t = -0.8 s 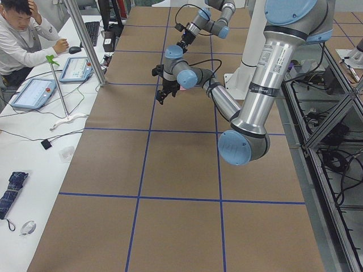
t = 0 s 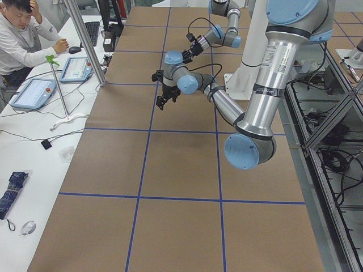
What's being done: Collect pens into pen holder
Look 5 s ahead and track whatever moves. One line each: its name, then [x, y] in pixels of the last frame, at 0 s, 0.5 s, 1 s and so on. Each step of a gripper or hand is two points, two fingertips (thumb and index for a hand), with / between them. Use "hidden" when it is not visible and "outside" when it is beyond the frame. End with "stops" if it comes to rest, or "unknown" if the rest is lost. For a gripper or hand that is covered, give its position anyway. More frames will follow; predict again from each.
human hand on the right: [31, 8]/[30, 1] [31, 8]/[29, 1] [30, 8]/[28, 1] [28, 7]/[27, 1] [26, 7]/[23, 2] [25, 9]/[22, 3] [24, 11]/[21, 5] [23, 11]/[21, 5] [23, 11]/[21, 4] [23, 10]/[22, 2] [25, 9]/[24, 2]
robot's left gripper: [162, 109]/[173, 102] [162, 110]/[173, 103] [162, 110]/[173, 103] [162, 110]/[173, 103] [162, 110]/[173, 103] [162, 109]/[173, 102] [163, 111]/[172, 102] [165, 124]/[170, 113] [169, 147]/[174, 133] [175, 176]/[180, 159] [184, 205]/[188, 184]
robot's right gripper: [177, 65]/[177, 64] [178, 67]/[177, 66] [179, 68]/[179, 67] [180, 69]/[180, 68] [182, 71]/[180, 68] [183, 71]/[179, 65] [169, 64]/[166, 59] [157, 44]/[156, 39] [157, 25]/[155, 19] [166, 13]/[162, 7] [176, 7]/[173, 1]

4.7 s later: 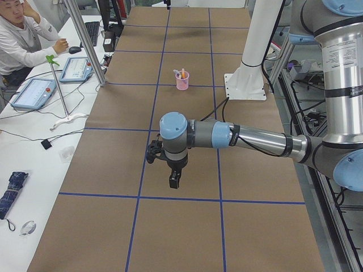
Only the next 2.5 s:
human hand on the right: [24, 10]/[22, 3] [26, 9]/[25, 2] [28, 8]/[28, 2] [30, 10]/[31, 5] [33, 28]/[33, 29] [35, 37]/[33, 41]
robot's left gripper: [177, 187]/[182, 168] [186, 209]/[188, 186] [185, 208]/[185, 186] [180, 205]/[181, 183] stops
robot's right gripper: [169, 10]/[166, 5] [178, 6]/[176, 0] [180, 6]/[178, 0] stops

